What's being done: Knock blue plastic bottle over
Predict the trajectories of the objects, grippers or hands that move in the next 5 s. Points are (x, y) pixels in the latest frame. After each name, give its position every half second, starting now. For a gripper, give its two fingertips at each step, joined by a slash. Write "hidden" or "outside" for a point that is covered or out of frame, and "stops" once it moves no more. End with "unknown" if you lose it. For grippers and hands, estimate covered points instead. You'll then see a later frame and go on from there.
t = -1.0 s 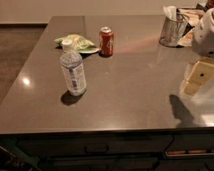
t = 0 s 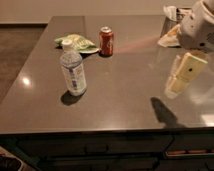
clear plastic bottle with blue and white label: (74, 69) (74, 69) (74, 69) (74, 69) (74, 69) (74, 69) (73, 69) (69, 69) (72, 64) (81, 52) (90, 45)
robot gripper: (171, 96)/(168, 87) (137, 95)/(135, 86) (103, 93)/(102, 85) (76, 91)/(77, 82) (63, 85)/(67, 76) (49, 80)/(57, 70) (46, 74)/(54, 65) (53, 67)/(59, 60) (58, 61)/(64, 55) (68, 51)/(73, 45) (79, 47)/(81, 41)

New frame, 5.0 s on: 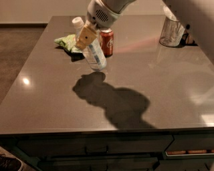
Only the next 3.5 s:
clear plastic bottle with blue and white label: (90, 45) (95, 49) (100, 54) (100, 62) (98, 67) (95, 72) (91, 78) (88, 82)
robot gripper: (79, 47)/(81, 41) (85, 54)/(87, 47) (92, 60)/(93, 53) (92, 69)/(93, 60) (91, 76)/(91, 67) (87, 85)/(87, 73) (84, 96)/(82, 78) (82, 104)/(78, 81)

